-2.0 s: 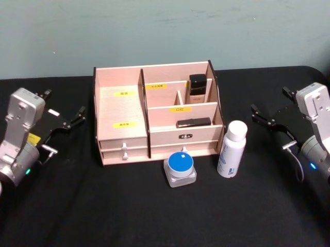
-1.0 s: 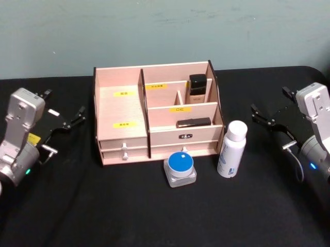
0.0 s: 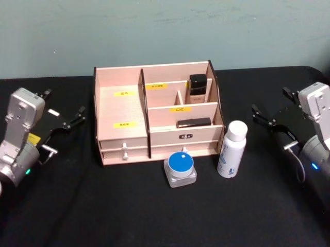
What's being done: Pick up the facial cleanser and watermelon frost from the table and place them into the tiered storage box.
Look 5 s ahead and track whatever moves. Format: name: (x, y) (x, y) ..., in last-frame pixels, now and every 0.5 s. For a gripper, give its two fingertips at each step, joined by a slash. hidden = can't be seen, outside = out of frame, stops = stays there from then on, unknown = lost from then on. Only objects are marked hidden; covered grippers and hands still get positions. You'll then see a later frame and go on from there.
robot's right gripper: (256, 108)/(285, 91) (261, 101)/(292, 79) (252, 128)/(280, 102) (239, 161)/(262, 137) (230, 163)/(253, 139) (221, 157)/(243, 134) (216, 155)/(238, 132) (218, 153)/(236, 133) (221, 150)/(234, 136) (221, 150)/(234, 136) (224, 144)/(237, 131)

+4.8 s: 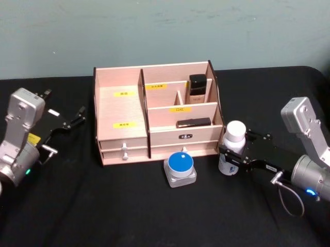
white bottle: (232, 148) (234, 137) (212, 109) (191, 81) (177, 74) (169, 72) (165, 75) (164, 79) (164, 84) (164, 89) (164, 90)
robot's right gripper: (223, 147)/(236, 133) (224, 137)/(237, 122) (207, 109)/(221, 92) (179, 81)/(193, 65) (166, 71)/(180, 56) (157, 71)/(171, 57) (155, 73)/(168, 60) (152, 79)/(165, 67) (154, 85)/(167, 73) (154, 89)/(167, 77) (153, 89)/(168, 76)

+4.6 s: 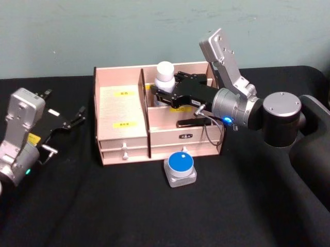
robot's right gripper: (154, 89)/(167, 77) (152, 90)/(169, 75) (153, 90)/(173, 69) (168, 108)/(188, 82) (177, 158)/(197, 131) (182, 178)/(200, 151) (180, 180)/(198, 154) (174, 184)/(191, 157) (173, 183)/(190, 156) (171, 180)/(188, 153) (168, 180)/(185, 153)

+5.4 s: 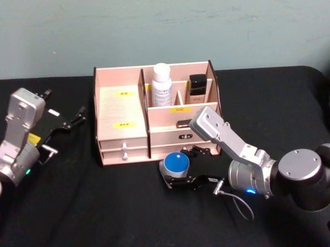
clear jar with blue lid: (176, 170) (175, 170) (175, 170) (175, 170) (174, 168) (164, 157) (142, 136) (126, 116) (124, 104) (124, 107) (124, 109)
robot's right gripper: (169, 179)/(184, 154) (170, 177)/(183, 155) (170, 176)/(183, 156) (170, 176)/(183, 156) (170, 174)/(182, 154) (162, 165)/(175, 144) (137, 142)/(150, 120) (120, 120)/(134, 101) (118, 108)/(133, 91) (118, 112)/(133, 94) (118, 112)/(133, 93)

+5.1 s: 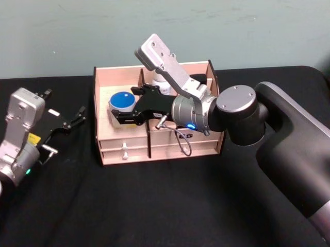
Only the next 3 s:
robot's right gripper: (117, 113)/(134, 92) (117, 106)/(138, 81) (137, 75)/(163, 47) (215, 47)/(249, 27) (235, 62)/(267, 46) (236, 73)/(267, 58) (236, 72)/(267, 57)

